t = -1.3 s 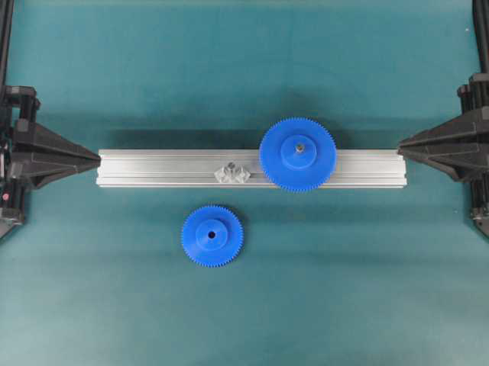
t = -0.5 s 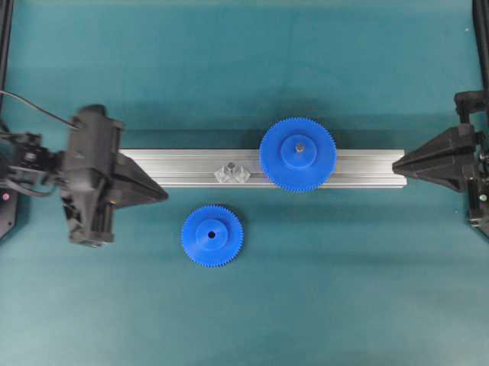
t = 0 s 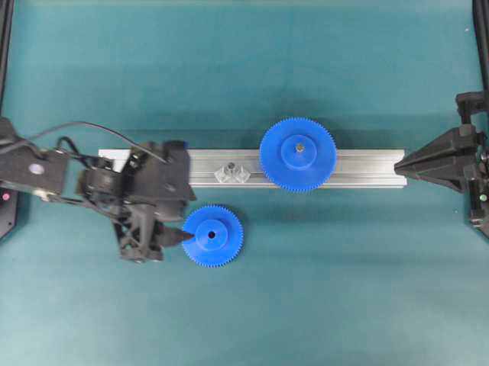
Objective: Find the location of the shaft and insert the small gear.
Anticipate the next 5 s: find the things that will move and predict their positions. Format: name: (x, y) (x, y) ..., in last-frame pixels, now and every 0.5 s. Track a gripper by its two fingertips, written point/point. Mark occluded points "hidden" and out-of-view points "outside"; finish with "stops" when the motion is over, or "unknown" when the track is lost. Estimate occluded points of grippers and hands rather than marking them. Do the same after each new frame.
small blue gear: (212, 236) (212, 236) (212, 236) (212, 236) (209, 231) (214, 206) (229, 173) (233, 171) stops
robot's left gripper: (202, 195)/(197, 239) (224, 205)/(219, 255) (230, 214)/(224, 263) (226, 216)/(221, 262) (223, 221)/(218, 256) (230, 181)/(224, 219) (248, 149)/(243, 187) (250, 144)/(246, 180) (234, 139)/(228, 175) (239, 132)/(235, 168) (245, 136)/(241, 172)
robot's right gripper: (398, 167)/(397, 160) (398, 170)/(398, 163) (400, 174)/(400, 167) (404, 174)/(403, 167) (405, 175)/(404, 168) (408, 175)/(407, 169) (411, 174)/(411, 167) (413, 174)/(413, 167) stops

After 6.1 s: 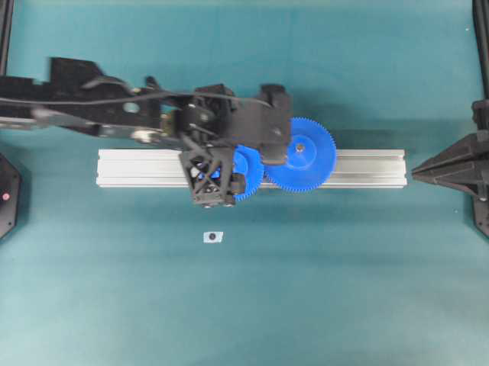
robot's left gripper: (256, 136)/(256, 188) (248, 157)/(249, 177) (239, 169)/(240, 172) (213, 148)/(213, 151) (180, 154)/(180, 157) (174, 159)/(174, 162) (169, 160)/(169, 163) (168, 160)/(168, 164) (166, 161)/(166, 164) stops

